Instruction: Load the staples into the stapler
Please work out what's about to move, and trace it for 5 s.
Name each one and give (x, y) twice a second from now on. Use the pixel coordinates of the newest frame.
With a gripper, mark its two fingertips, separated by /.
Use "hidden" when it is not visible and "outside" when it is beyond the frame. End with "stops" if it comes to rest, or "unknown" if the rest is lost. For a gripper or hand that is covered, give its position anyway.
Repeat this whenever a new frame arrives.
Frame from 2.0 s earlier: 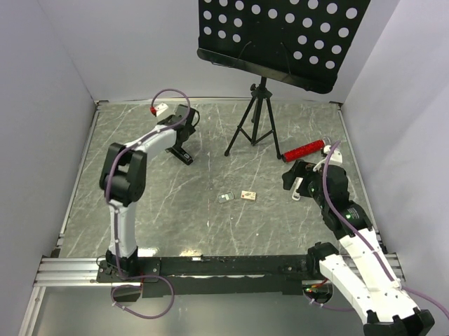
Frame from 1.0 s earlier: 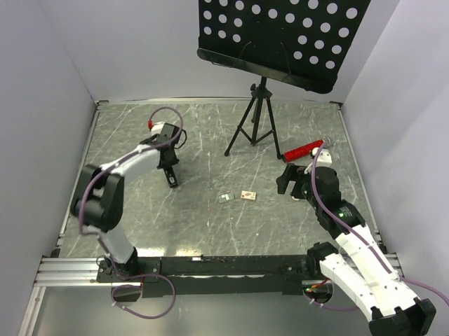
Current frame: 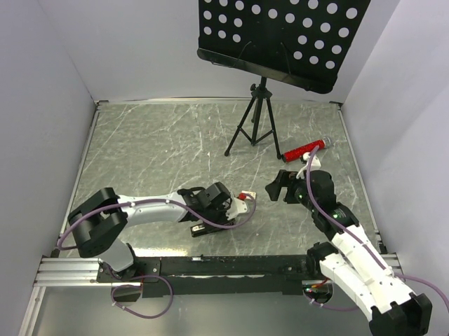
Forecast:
black stapler: (213, 227) (213, 227) (213, 226) (213, 226) (213, 221) (216, 215) (224, 209) (226, 208) (226, 198) (225, 186) (226, 178)
robot's left gripper: (218, 222)/(220, 228) (229, 207)/(233, 223) (230, 211)/(233, 223) (229, 214)/(231, 224) (228, 216)/(229, 222) (229, 200)/(232, 207) (234, 194)/(238, 200) (236, 195)/(240, 201) (232, 183)/(236, 190) (200, 167)/(206, 172) (173, 178)/(182, 176)
robot's right gripper: (266, 187)/(286, 187) (267, 187)/(286, 185) (268, 188)/(288, 186) (268, 190)/(288, 188) (266, 191)/(285, 190) (251, 200)/(264, 201) (240, 202)/(249, 203) (239, 198)/(243, 198) (239, 187)/(239, 187) (261, 169)/(261, 169) (265, 166)/(265, 166)

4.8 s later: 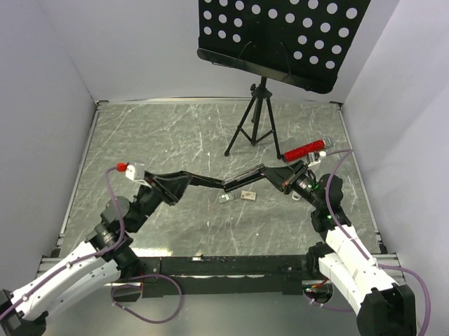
black stapler: (224, 181) (230, 174) (230, 178) (230, 181) (229, 182) (228, 186) (223, 198) (208, 224) (208, 228) stops
robot's left gripper: (184, 172)/(189, 174) (167, 185)/(180, 179) (196, 161)/(215, 177) (228, 166)/(234, 185) (233, 173)/(236, 182) (236, 180)/(237, 185) (224, 192)/(225, 197) (218, 222)/(217, 227) (218, 218)/(217, 232) (176, 167)/(195, 185) (117, 167)/(144, 162)
robot's right gripper: (263, 169)/(263, 169) (266, 164)/(266, 165) (264, 166)/(264, 167) (263, 168)/(263, 169) (263, 170)/(263, 171) (262, 172)/(262, 173) (261, 180)/(264, 186) (266, 188)/(275, 193) (266, 190)/(278, 193) (244, 199)/(256, 196) (219, 223)/(229, 210)

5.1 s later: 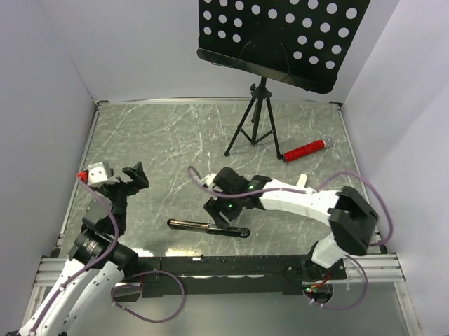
black stapler: (208, 228) (208, 226) (202, 209) (201, 197) stops
robot's left gripper: (113, 169)/(140, 162) (108, 172)/(135, 164) (108, 173)/(135, 164) (104, 175)/(131, 164) (103, 175)/(130, 164) (108, 167)/(134, 157) (109, 160)/(136, 151) (109, 159)/(136, 151) stops
robot's right gripper: (218, 226)/(228, 213) (217, 230)/(220, 225) (207, 214)/(211, 211) (201, 202)/(205, 200) (195, 196)/(210, 191) (223, 185)/(234, 183) (226, 195)/(231, 194) stops

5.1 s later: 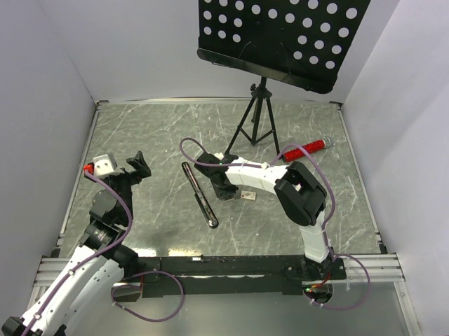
robot's right gripper: (227, 197)/(229, 196) (227, 196)/(229, 195) (227, 194)/(228, 193) (234, 218)/(235, 217) (226, 216)/(227, 216) (208, 208)/(210, 207) (209, 208)/(210, 208) (208, 210)/(209, 209) (208, 210)/(209, 209) (206, 212)/(210, 210) (205, 205)/(212, 202)

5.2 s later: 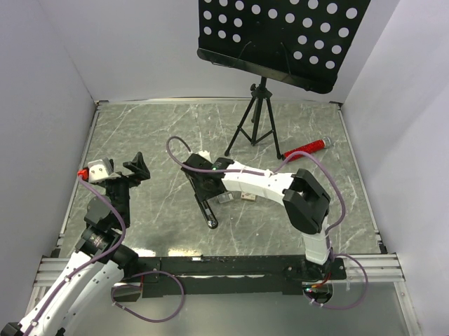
silver staple strip: (208, 211) (208, 211) hidden hidden hidden hidden (216, 202) (217, 202) hidden hidden hidden
robot's left gripper: (112, 159)/(139, 152) (112, 159)/(139, 152) (113, 159)/(140, 152) (112, 159)/(140, 152) (115, 159)/(142, 152) (129, 162)/(155, 157) (146, 170)/(169, 162) (158, 168)/(177, 157) (158, 167)/(176, 155) (163, 177)/(179, 166) (163, 176)/(178, 166)
robot's right gripper: (205, 198)/(213, 194) (206, 202)/(215, 198) (207, 208)/(216, 204) (211, 216)/(220, 212) (205, 216)/(220, 209) (211, 228)/(225, 219) (235, 214)/(248, 207) (228, 210)/(237, 203) (222, 209)/(228, 202) (222, 207)/(223, 205) (222, 207)/(223, 205)

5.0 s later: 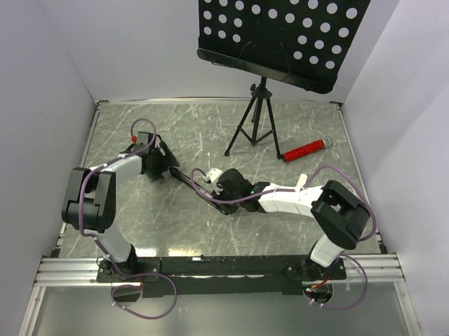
black stapler: (201, 191) (201, 191) (201, 192) (202, 192) (204, 193) (204, 193) (204, 193) (205, 195) (209, 198) (212, 203) (215, 204)
robot's left gripper: (163, 176)/(178, 165) (166, 178)/(179, 170) (171, 175)/(177, 171) (171, 168)/(178, 164) (177, 169)/(187, 165) (176, 181)/(193, 178) (176, 167)/(192, 165) (187, 167)/(193, 167) (194, 172)/(200, 174) (196, 180)/(204, 182) (204, 183)/(213, 186)
robot's right gripper: (222, 207)/(223, 205) (222, 207)/(223, 205) (221, 207)/(223, 205) (220, 208)/(222, 206) (219, 209)/(221, 207) (219, 209)/(221, 208) (219, 210)/(220, 208) (219, 210)/(221, 209) (219, 211)/(221, 209) (216, 209)/(218, 206) (210, 206)/(216, 200)

